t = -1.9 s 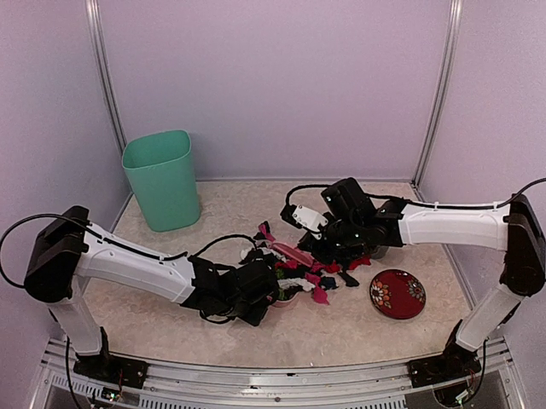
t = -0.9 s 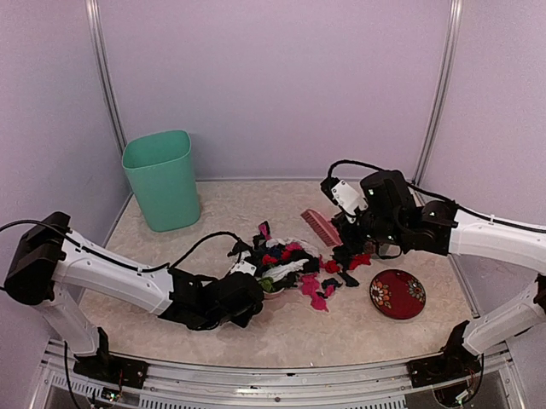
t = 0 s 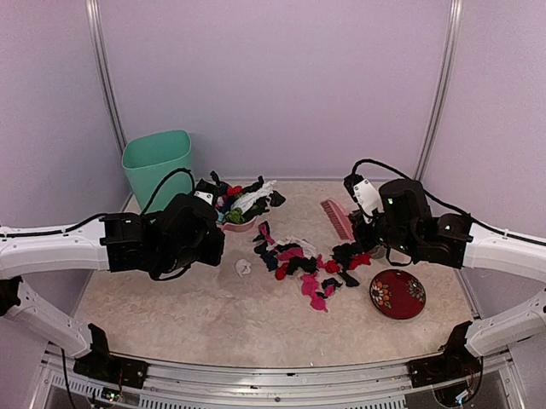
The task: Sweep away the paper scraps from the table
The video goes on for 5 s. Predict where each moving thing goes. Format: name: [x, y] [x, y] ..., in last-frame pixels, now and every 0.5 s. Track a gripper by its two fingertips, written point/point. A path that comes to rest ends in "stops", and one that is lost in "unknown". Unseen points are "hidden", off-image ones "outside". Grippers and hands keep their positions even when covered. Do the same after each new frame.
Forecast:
pink dustpan: [232, 216] [197, 169] [174, 152] [161, 143] [161, 143] [163, 143] [160, 136] [157, 137] [158, 136] [151, 114] [120, 104]
pink hand brush: [343, 222] [341, 224] [337, 226] [336, 229] [336, 231] [336, 231] [334, 230] [333, 230] [331, 235] stops
long white paper scrap: [253, 198] [220, 145] [185, 126] [164, 115] [161, 114] hidden hidden hidden hidden hidden hidden
green paper scrap: [235, 216] [203, 166] [172, 148] [152, 141] [148, 144] hidden hidden hidden hidden hidden hidden
black paper scrap: [276, 199] [244, 149] [210, 128] [188, 115] [181, 113] [177, 113] [169, 103] [162, 104] hidden hidden hidden
robot's left gripper: [212, 235]/[222, 238] [180, 183]/[190, 183] [155, 163]/[162, 161] [145, 157]/[150, 153] [148, 164]/[150, 158] [152, 165]/[151, 157] [148, 156]/[146, 148] [148, 159]/[145, 151] [144, 156]/[141, 149] [143, 140]/[142, 133] [107, 116]/[109, 109]
robot's right gripper: [351, 217]/[353, 215] [349, 219]/[351, 218] [345, 221]/[347, 220] [343, 223]/[345, 222] [344, 224]/[346, 223] [344, 226]/[345, 225] [343, 225]/[345, 224] [342, 225]/[344, 224] [339, 229]/[341, 228] stops

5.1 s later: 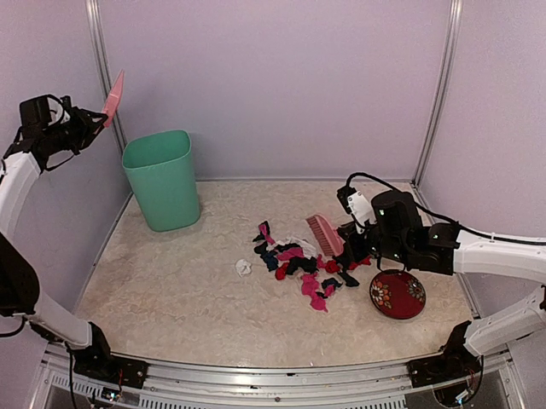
green waste bin: [162, 180] [162, 180] [162, 180] [165, 178] [170, 176] [190, 175] [224, 176] [242, 177] stops
pink dustpan: [112, 102] [99, 128] [102, 149] hidden hidden [150, 164] [174, 159] [189, 170] [162, 173] [187, 212] [221, 260]
pink hand brush: [331, 236] [331, 240] [331, 243] [331, 247] [330, 252] [330, 245] [328, 223] [334, 212] [344, 214] [342, 215] [335, 216]
robot's left gripper: [104, 124]/[107, 118] [92, 153]/[98, 148] [93, 173]/[100, 170] [106, 189]/[113, 188] [115, 180]/[122, 180] [131, 180]/[138, 181] [161, 175]/[168, 177] [175, 188]/[182, 190] [146, 191]/[154, 190] [170, 222]/[178, 222] [199, 281]/[208, 283]
robot's right gripper: [340, 230]/[342, 229] [340, 234]/[342, 233] [340, 237]/[342, 236] [340, 241]/[341, 240] [341, 245]/[342, 244] [341, 250]/[343, 249] [339, 224]/[340, 223] [344, 209]/[346, 208] [354, 210]/[356, 209] [355, 210]/[356, 209] [342, 209]/[344, 207]

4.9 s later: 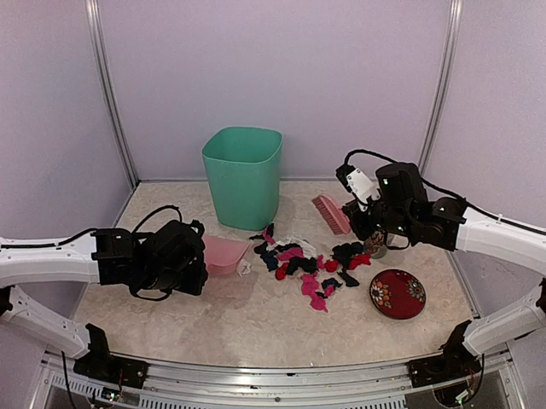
pink dustpan: [220, 256] [231, 296] [241, 302] [247, 297] [250, 294] [253, 291] [261, 292] [272, 296] [286, 294] [286, 293] [283, 282]
pink hand brush: [337, 215] [320, 223] [297, 229] [281, 242] [276, 253] [271, 264] [289, 259] [327, 249] [321, 254] [313, 258] [322, 244]
clump of multicoloured paper scraps: [284, 254] [284, 254] [284, 254] [282, 259] [279, 267] [276, 276] [279, 279] [287, 278] [292, 276] [291, 277] [287, 266]
large black paper scrap: [344, 253] [344, 253] [344, 253] hidden hidden hidden hidden [322, 270] [319, 274] [311, 278] hidden
robot's left gripper: [197, 275]/[206, 277] [204, 313]/[213, 317] [210, 317]/[219, 321] [218, 311]/[226, 315] [222, 306]/[231, 310] [226, 305]/[234, 309] [232, 311]/[240, 315] [245, 313]/[253, 317] [257, 310]/[264, 315] [259, 307]/[267, 312] [255, 303]/[262, 308]
robot's right gripper: [345, 209]/[346, 208] [322, 215]/[324, 214] [299, 226]/[300, 224] [278, 236]/[279, 234] [273, 257]/[274, 255] [276, 275]/[276, 272] [296, 241]/[297, 239] [340, 236]/[341, 235] [325, 252]/[326, 251] [308, 261]/[309, 259] [325, 245]/[327, 243]

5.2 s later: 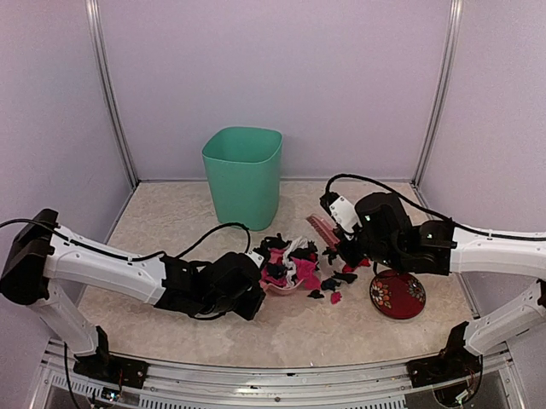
pink dustpan: [282, 274] [283, 243] [274, 185] [266, 143] [257, 134] [255, 126] [257, 113] [255, 112] [251, 116] [252, 128] [254, 152]
pink hand brush: [329, 233] [345, 224] [343, 228] [339, 233] [338, 234] [338, 234] [338, 234] [340, 231] [347, 223] hidden hidden
clump of multicoloured paper scraps: [284, 259] [284, 226] [274, 168] [264, 126] [256, 117] [249, 131] [245, 153] hidden hidden hidden hidden
long pink paper scrap: [307, 273] [308, 241] [304, 180] [294, 133] [277, 115] [264, 102] [255, 91] hidden hidden hidden hidden
robot's left gripper: [255, 291]/[263, 296] [255, 264]/[264, 269] [251, 207]/[261, 211] [245, 155]/[253, 156] [240, 154]/[246, 152] [236, 149]/[238, 144] [239, 140]/[238, 133] [238, 142]/[237, 134] [231, 142]/[231, 136] [232, 153]/[236, 150] [223, 183]/[230, 184]
robot's right gripper: [335, 232]/[337, 230] [354, 222]/[356, 221] [351, 228]/[353, 227] [348, 232]/[349, 231] [347, 232]/[349, 231] [347, 233]/[349, 232] [348, 232]/[350, 231] [349, 234]/[351, 233] [356, 221]/[357, 220] [356, 227]/[358, 226] [343, 239]/[344, 238]

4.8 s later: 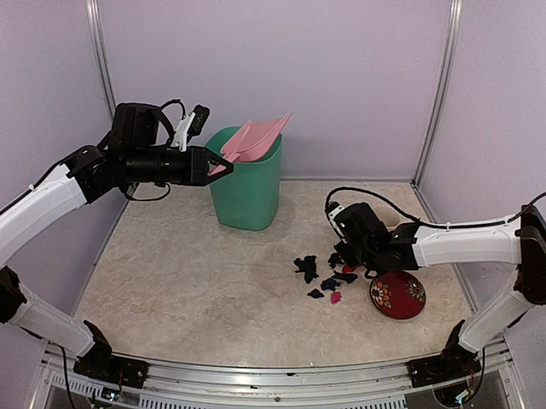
pink dustpan: [256, 141] [248, 177] [252, 214] [262, 260] [273, 301] [280, 318] [280, 307] [282, 300] [286, 299] [289, 305] [292, 318]
pink hand brush: hidden [343, 228] [365, 240] hidden [338, 253] [354, 234] hidden [310, 273] [309, 277] [340, 258] [345, 277]
red paper scrap: [356, 264] [356, 264] [356, 264] hidden [325, 268] [325, 264] [321, 265] [297, 268] hidden [290, 290] [296, 301]
navy paper scrap: [331, 284] [331, 284] [331, 284] [331, 284] [326, 286] [325, 286] [324, 287] [313, 289] [300, 299] [303, 308] [308, 322]
twisted black paper scrap: [345, 277] [345, 277] [345, 277] [344, 277] [339, 281] [339, 281] [339, 281] hidden [309, 295] [314, 296] [316, 302]
large black paper scrap: [306, 268] [306, 268] [306, 268] [306, 268] [297, 272] [296, 273] [293, 274] [275, 281] [271, 288] [274, 294] [279, 306]
robot's left gripper: [226, 169]/[232, 169] [219, 204]/[227, 206] [221, 241]/[229, 244] [230, 283]/[237, 287] [240, 321]/[247, 328] [243, 331]/[250, 337] [245, 319]/[252, 325] [249, 311]/[256, 317] [251, 311]/[257, 317] [254, 318]/[260, 324] [256, 329]/[262, 336]
robot's right gripper: [349, 237]/[350, 235] [350, 225]/[352, 223] [371, 243]/[372, 242] [353, 257]/[355, 256] [337, 253]/[339, 251] [358, 240]/[359, 238] [340, 262]/[342, 260] [311, 270]/[313, 268] [308, 271]/[309, 269] [347, 252]/[348, 251] [352, 272]/[354, 270]

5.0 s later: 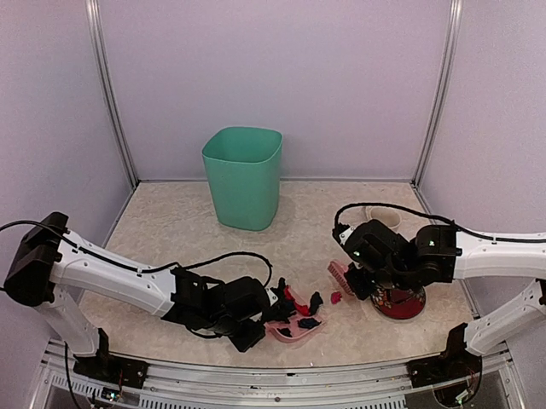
pink dustpan: [292, 319] [298, 315] [302, 310] [298, 293] [293, 260] [290, 203] [285, 162] [279, 125] [268, 118] [262, 117] [255, 119]
pink hand brush: [346, 279] [325, 289] [319, 289] [335, 270] [350, 255] [350, 261] [348, 263] stops
red paper scrap: [296, 302] [299, 305] [299, 304] [297, 284] [292, 251] [287, 195] [282, 155] [276, 118] [264, 111] hidden hidden
small pink paper scrap: [335, 297] [323, 307] [311, 313] [310, 298] [306, 264] [303, 207] [297, 163] [290, 122] hidden hidden hidden
navy paper scrap: [309, 323] [310, 324] [307, 322] [304, 306] [301, 273] [297, 216] [292, 171] [285, 127] hidden hidden hidden
twisted black paper scrap: [316, 302] hidden hidden [294, 306] [290, 273] [286, 216] [281, 172] [275, 129] hidden hidden hidden
large black paper scrap: [279, 307] [285, 306] [287, 302] [283, 283] [275, 251] [267, 196] [263, 157] [262, 123] [254, 122] [255, 153] hidden
robot's left gripper: [256, 329]/[262, 336] [265, 327]/[271, 334] [268, 323]/[274, 330] [264, 311]/[271, 318] [258, 289]/[265, 295] [256, 243]/[264, 248] [256, 173]/[265, 175] [255, 151]/[262, 151] [247, 142]/[250, 138] [243, 145]/[243, 138] [240, 146]/[237, 138]
robot's right gripper: [350, 273]/[352, 271] [325, 284]/[326, 283] [325, 283]/[326, 282] [339, 265]/[341, 264] [366, 246]/[368, 245] [365, 256]/[367, 255] [355, 259]/[357, 258] stops

